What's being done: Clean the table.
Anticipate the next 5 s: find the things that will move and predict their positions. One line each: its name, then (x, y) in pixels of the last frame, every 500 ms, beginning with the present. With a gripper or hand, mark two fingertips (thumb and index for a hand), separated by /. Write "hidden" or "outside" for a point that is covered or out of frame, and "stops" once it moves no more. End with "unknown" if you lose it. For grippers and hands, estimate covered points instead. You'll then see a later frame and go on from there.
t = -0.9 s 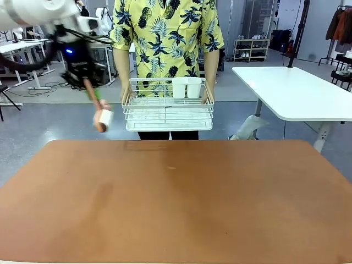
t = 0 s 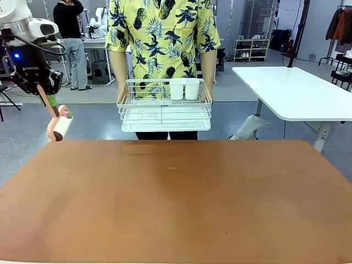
pink lint roller: (56, 116) (56, 116) (56, 116) (56, 116) (56, 116) (56, 116) (59, 112) (66, 111) (74, 134) (80, 146) (81, 150)
white wire dish rack: (165, 106) (164, 106) (167, 120) (169, 142) (169, 149) stops
human hand on the left: (124, 97)/(119, 106) (122, 97)/(118, 106) (122, 114)/(117, 124) (115, 129)/(111, 140) (125, 132)/(120, 141) (146, 130)/(141, 137) (142, 129)/(136, 137) (128, 127)/(123, 135) (127, 128)/(122, 135) (137, 126)/(132, 134) (142, 125)/(138, 133)
human hand on the right: (204, 97)/(207, 106) (205, 97)/(208, 106) (212, 111)/(216, 121) (227, 131)/(230, 143) (229, 135)/(231, 145) (224, 129)/(226, 137) (212, 127)/(214, 135) (190, 121)/(192, 129) (189, 121)/(191, 129) (202, 121)/(204, 129) (202, 121)/(205, 129)
robot's left gripper: (53, 105)/(47, 105) (54, 105)/(47, 104) (54, 105)/(47, 104) (54, 105)/(47, 104) (54, 105)/(47, 104) (54, 105)/(47, 104) (54, 104)/(47, 104) (62, 97)/(57, 100) (69, 124)/(66, 129) (77, 138)/(75, 142) (78, 132)/(69, 149)

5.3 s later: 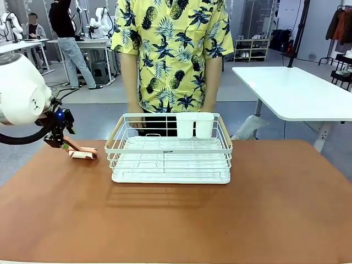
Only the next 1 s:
pink lint roller: (80, 151) (79, 160) (79, 160)
robot's left gripper: (74, 135)/(67, 148) (67, 130)/(54, 147) (66, 128)/(53, 144)

